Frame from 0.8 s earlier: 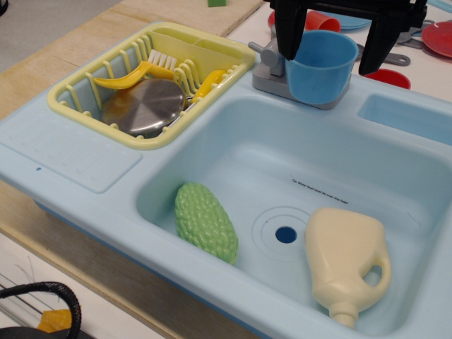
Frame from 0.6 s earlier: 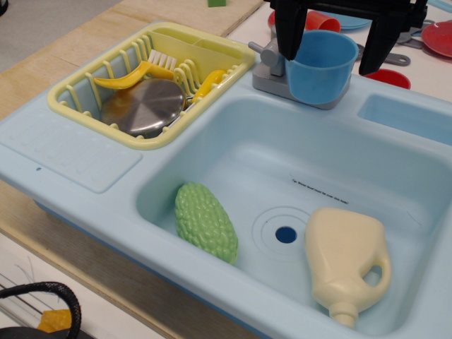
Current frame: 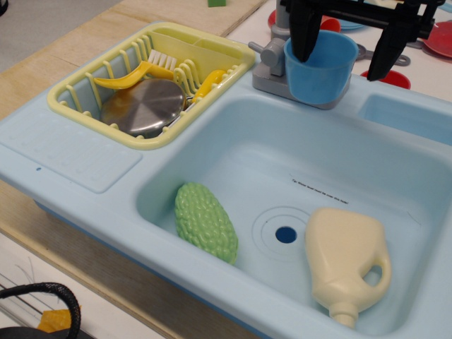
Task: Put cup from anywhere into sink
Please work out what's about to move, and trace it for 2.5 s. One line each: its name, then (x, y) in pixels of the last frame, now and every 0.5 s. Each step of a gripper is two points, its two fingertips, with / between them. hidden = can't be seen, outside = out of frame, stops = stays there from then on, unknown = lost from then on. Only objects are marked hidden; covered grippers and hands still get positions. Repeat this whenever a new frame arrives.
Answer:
blue plastic cup: (320, 66) (319, 66) (317, 63) (309, 76) (298, 99) (288, 117)
black robot gripper: (302, 61)/(372, 79) (317, 56)/(377, 74) (327, 72)/(359, 81) (326, 91)/(347, 98) (317, 114)/(338, 121) (311, 133)/(331, 140)

